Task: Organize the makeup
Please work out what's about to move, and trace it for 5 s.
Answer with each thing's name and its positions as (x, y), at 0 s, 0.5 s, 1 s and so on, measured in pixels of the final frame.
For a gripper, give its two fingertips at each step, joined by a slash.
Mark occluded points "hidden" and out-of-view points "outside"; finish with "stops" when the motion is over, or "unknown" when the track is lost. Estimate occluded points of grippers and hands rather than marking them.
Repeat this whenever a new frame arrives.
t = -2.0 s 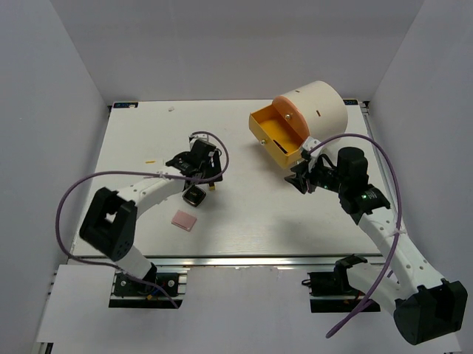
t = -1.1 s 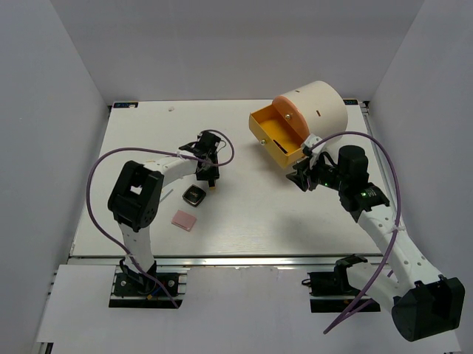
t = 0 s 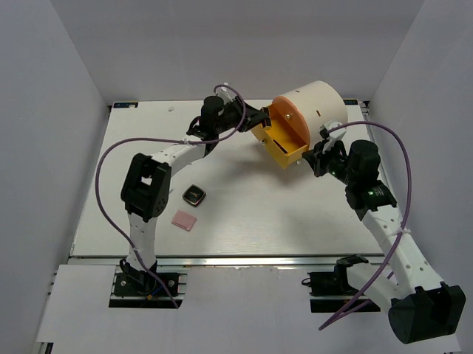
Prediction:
black and gold lipstick: (266, 117) (281, 133) (284, 132) hidden hidden (292, 131) hidden hidden hidden hidden hidden
yellow drawer: (279, 136) (279, 136) (279, 136) (277, 136) (278, 136) (285, 133) (290, 133) hidden hidden hidden (290, 133)
robot's left gripper: (264, 118)/(267, 115) (267, 117)/(273, 107) (258, 121)/(262, 116) (218, 148)/(230, 140) (202, 167)/(217, 158) (201, 170)/(216, 161) (208, 171)/(222, 162) (225, 168)/(236, 159) (271, 157)/(277, 151) (277, 151)/(283, 144) (280, 147)/(283, 141)
robot's right gripper: (303, 153)/(303, 153) (304, 152)/(304, 152) (292, 162)/(292, 162) (268, 166)/(268, 166) (269, 154)/(269, 154) (278, 140)/(278, 140) (290, 131)/(290, 131) (276, 138)/(281, 133) (300, 139)/(301, 138) (304, 145)/(306, 143) (307, 145)/(309, 144)

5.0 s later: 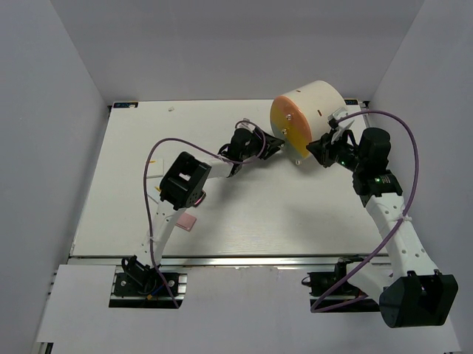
gray-green drawer: (288, 145) (288, 145) (287, 145) (277, 145) stops
black square compact: (194, 195) (194, 195) (194, 195) (194, 195) (194, 195) (194, 195) (194, 195) (194, 195) (194, 195) (196, 191) (242, 150)
robot's left gripper: (279, 148)/(283, 142) (280, 145)/(283, 140) (279, 145)/(280, 141) (263, 152)/(265, 149) (255, 161)/(265, 149) (219, 148)/(237, 140) (153, 179)/(173, 164) (143, 210)/(160, 191) (151, 221)/(166, 202) (161, 230)/(173, 210) (174, 231)/(186, 212)
robot's right gripper: (307, 145)/(309, 144) (307, 146)/(309, 144) (307, 146)/(309, 144) (305, 150)/(308, 148) (297, 159)/(307, 150) (264, 187)/(268, 176) (197, 195)/(207, 178) (193, 203)/(204, 186) (192, 207)/(203, 191) (200, 199)/(209, 186) (242, 151)/(255, 137)

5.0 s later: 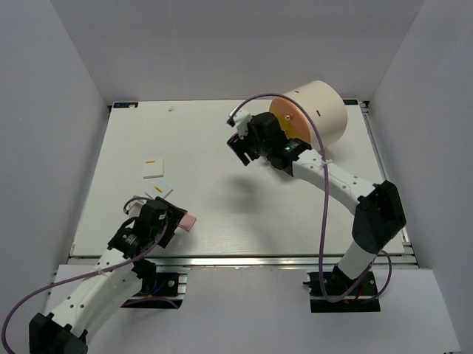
black square compact: (241, 150) hidden hidden hidden (282, 152) stops
pink palette: (184, 221) (184, 221) (184, 221) (184, 221) (184, 221) (184, 220) (184, 220) (213, 181) (262, 138) (271, 137) (276, 141)
robot's left gripper: (173, 232)/(185, 212) (177, 229)/(188, 210) (176, 231)/(188, 211) (176, 233)/(188, 214) (172, 235)/(187, 216) (178, 226)/(194, 209) (180, 224)/(191, 215) (207, 187)/(218, 178) (262, 144)/(271, 137) (269, 140)/(278, 131) (270, 142)/(281, 130)
robot's right gripper: (238, 152)/(252, 139) (267, 144)/(279, 130) (269, 140)/(277, 125) (266, 141)/(276, 122) (251, 136)/(257, 123) (259, 148)/(266, 136) (269, 142)/(277, 131) (295, 128)/(295, 128) (301, 131)/(301, 131) (303, 133)/(303, 133) (303, 135)/(303, 135)

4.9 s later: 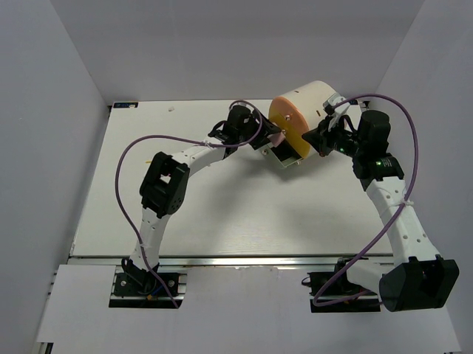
pink palette: (275, 137) (277, 150) stops
robot's left gripper: (270, 140)/(280, 130) (271, 137)/(277, 132) (183, 160)/(198, 147) (156, 199)/(174, 185) (153, 200)/(171, 187) (153, 196)/(171, 183) (157, 195)/(173, 179) (158, 193)/(173, 176) (158, 193)/(172, 177) stops
robot's right gripper: (303, 135)/(303, 135) (302, 135)/(302, 135) (288, 157)/(294, 150) (279, 171)/(287, 160) stops

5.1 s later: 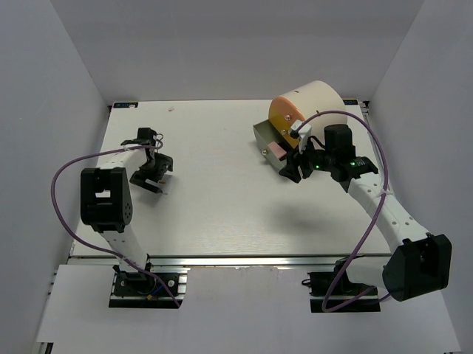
white palette with yellow label: (162, 184) (162, 184) (162, 184) (167, 183) (191, 175) (245, 145) (259, 141) (270, 138) stops
robot's left gripper: (160, 191)/(170, 172) (159, 190)/(167, 171) (160, 195)/(169, 176) (161, 196)/(168, 179) (177, 194)/(187, 175) (252, 147)/(264, 135) (272, 142)/(284, 130) (271, 145)/(285, 131) (252, 145)/(266, 131) (155, 166)/(174, 153) (141, 175)/(163, 170)
robot's right gripper: (279, 172)/(287, 161) (279, 173)/(287, 163) (279, 173)/(287, 163) (279, 173)/(288, 163) (283, 167)/(290, 158) (299, 136)/(301, 135) (302, 139)/(304, 138) (301, 140)/(303, 138) (297, 147)/(299, 145) (281, 168)/(289, 157) (273, 174)/(281, 162)

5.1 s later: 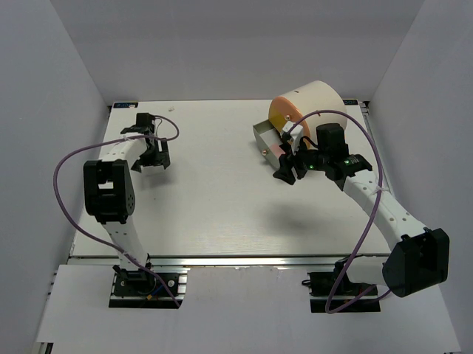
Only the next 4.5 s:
white palette with yellow label: (154, 166) (153, 164) (149, 162) (149, 162) (151, 163) (172, 157) (205, 140) (233, 127) (258, 123) (272, 123)
robot's left gripper: (141, 171)/(163, 168) (141, 170)/(163, 170) (137, 170)/(158, 167) (140, 169)/(159, 165) (141, 169)/(159, 165) (158, 172)/(175, 165) (199, 149)/(215, 142) (230, 129)/(244, 122) (257, 128)/(269, 119) (272, 131)/(282, 121)
robot's right gripper: (273, 174)/(282, 162) (273, 175)/(281, 162) (272, 174)/(281, 161) (272, 172)/(281, 160) (272, 170)/(281, 157) (272, 170)/(281, 157) (278, 164)/(288, 151) (291, 148)/(302, 138) (307, 140)/(320, 133) (307, 142)/(319, 136)

